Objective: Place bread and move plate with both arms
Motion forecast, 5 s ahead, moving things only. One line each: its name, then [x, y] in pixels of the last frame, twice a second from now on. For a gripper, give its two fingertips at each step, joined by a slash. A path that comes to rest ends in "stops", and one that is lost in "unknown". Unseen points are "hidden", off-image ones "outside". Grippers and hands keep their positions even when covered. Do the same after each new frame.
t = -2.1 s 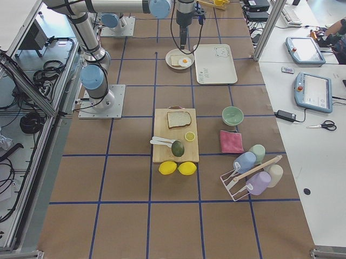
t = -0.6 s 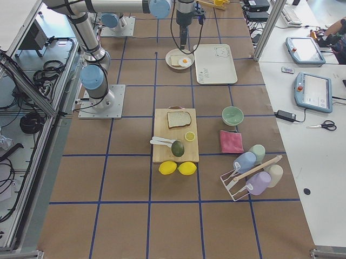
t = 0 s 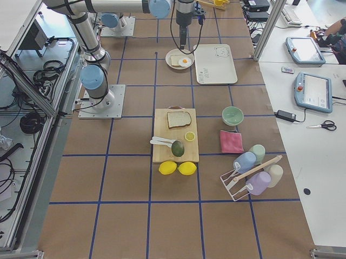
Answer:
robot's right gripper: [182, 39]/[182, 49] [182, 39]/[182, 49] [182, 40]/[182, 50] [185, 50]/[184, 61] [185, 72]/[181, 83] [188, 92]/[184, 101] [188, 103]/[185, 109] [187, 108]/[185, 113] [186, 111]/[184, 115] [186, 111]/[184, 115] [184, 115]/[184, 116]

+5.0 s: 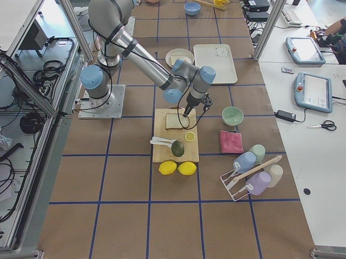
loose bread slice: [177, 121] [178, 120] [181, 114] [185, 98] [186, 78] [184, 66] [182, 54] [181, 54] [180, 55] stops
robot's right gripper: [184, 116]/[184, 116] [185, 114]/[185, 114] [188, 106]/[188, 106] [192, 91]/[191, 92] [193, 65]/[193, 65] [192, 48]/[191, 48] [189, 45]/[188, 45] [187, 46]/[187, 46] [186, 48]/[186, 48] [190, 49]/[189, 49] [191, 50]/[190, 51]

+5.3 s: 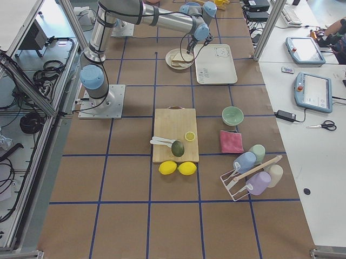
loose bread slice: [183, 57] [183, 57] [183, 58] [183, 58] [183, 58] [183, 58] [183, 58] [183, 58] [186, 57] [188, 56] [191, 56]
robot's left gripper: outside outside [188, 0]/[191, 6] [185, 23]/[188, 29] [181, 37]/[184, 43] [179, 45]/[181, 51] [179, 49]/[180, 54] [180, 51]/[180, 53] [181, 50]/[181, 51] [183, 49]/[183, 50] [184, 48]/[184, 49]
robot's right gripper: [191, 49]/[188, 53] [195, 43]/[190, 50] [201, 40]/[197, 50] [195, 43]/[194, 54] [194, 44]/[193, 55] [191, 40]/[190, 52] [184, 41]/[184, 52] [183, 42]/[185, 52] stops

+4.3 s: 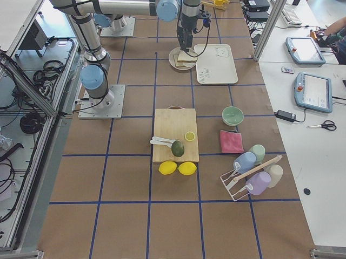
loose bread slice: [187, 57] [190, 56] [191, 55] [192, 54] [193, 52] [200, 49] [209, 45] [218, 46] [224, 52] [222, 58] [222, 58]
round cream plate: [183, 58] [185, 57] [186, 57] [187, 56] [187, 54] [195, 51] [204, 47] [212, 49] [219, 54] [218, 62] [218, 62]
robot's left gripper: [182, 49]/[183, 50] [184, 48]/[184, 49] [184, 48]/[184, 49] [184, 47]/[184, 47] [184, 45]/[185, 45] [187, 42]/[188, 42] [199, 39]/[200, 39] [213, 43]/[213, 43] [212, 52]/[213, 52] [213, 49]/[216, 50] [211, 28]/[216, 31]

